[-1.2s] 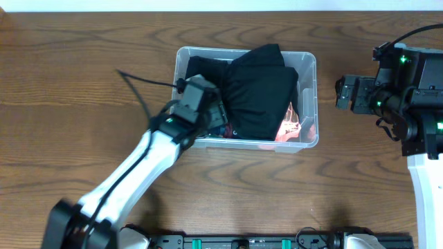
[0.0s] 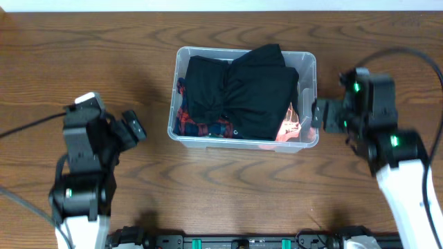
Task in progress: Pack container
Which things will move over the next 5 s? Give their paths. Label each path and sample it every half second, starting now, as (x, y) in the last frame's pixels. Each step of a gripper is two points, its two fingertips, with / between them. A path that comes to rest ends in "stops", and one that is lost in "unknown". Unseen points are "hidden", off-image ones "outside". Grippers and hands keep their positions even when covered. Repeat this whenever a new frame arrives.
robot's left gripper: (97, 126)/(133, 112) (103, 147)/(138, 133) (103, 147)/(138, 133) (104, 148)/(138, 133) (104, 148)/(138, 134) (104, 148)/(138, 134) (105, 154)/(139, 140) (113, 162)/(146, 152) (110, 142)/(146, 137) stops
robot's right gripper: (314, 107)/(352, 109) (325, 148)/(363, 152) (325, 157)/(363, 162) (330, 150)/(369, 153) (318, 139)/(356, 136) stops

